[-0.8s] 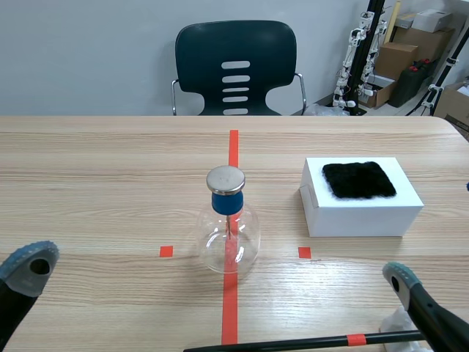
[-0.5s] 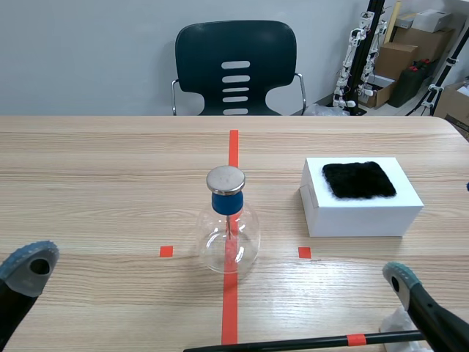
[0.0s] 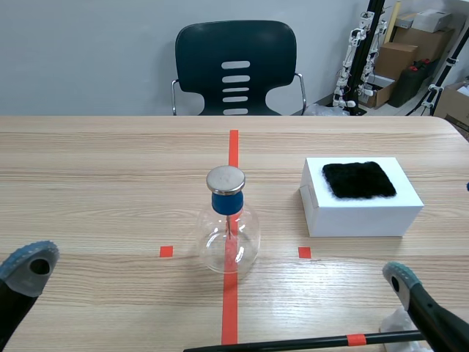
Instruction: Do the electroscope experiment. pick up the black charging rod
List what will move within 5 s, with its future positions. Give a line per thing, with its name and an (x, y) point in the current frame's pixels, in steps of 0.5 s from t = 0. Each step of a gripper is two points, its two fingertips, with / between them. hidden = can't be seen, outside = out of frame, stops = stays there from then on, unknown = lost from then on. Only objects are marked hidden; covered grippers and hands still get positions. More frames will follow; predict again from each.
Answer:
robot's left gripper: outside/(49, 253) (1, 178)/(55, 253) (15, 219)/(67, 287) (34, 246)/(86, 294) (59, 267)/(108, 309) (66, 265)/(117, 299) (84, 272)/(131, 326) (87, 274)/(134, 330) (82, 278)/(129, 333) (94, 286)/(138, 351) (94, 280)/(138, 343)
robot's right gripper: (394, 264)/outside (394, 264)/outside (403, 284)/(453, 186) (395, 351)/(392, 241) outside/(347, 279) outside/(336, 309) outside/(330, 306) outside/(336, 316) outside/(344, 329) outside/(353, 344) outside/(357, 348)

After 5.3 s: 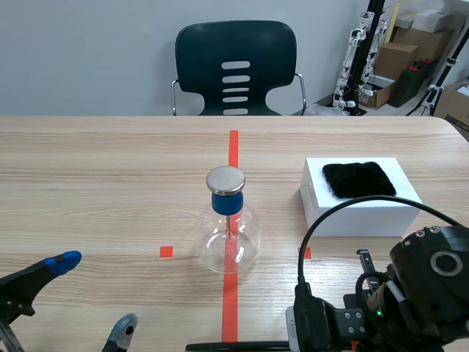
black rod with red tape band: (310, 345) (313, 343) (325, 335) (371, 297) (401, 253) (386, 260) (384, 260) stops
robot's right gripper: outside/(357, 348) outside/(356, 348) (373, 343)/(370, 333) (440, 299)/(438, 290) (449, 242)/(449, 235) (435, 243)/(435, 237) (430, 248)/(430, 246) stops

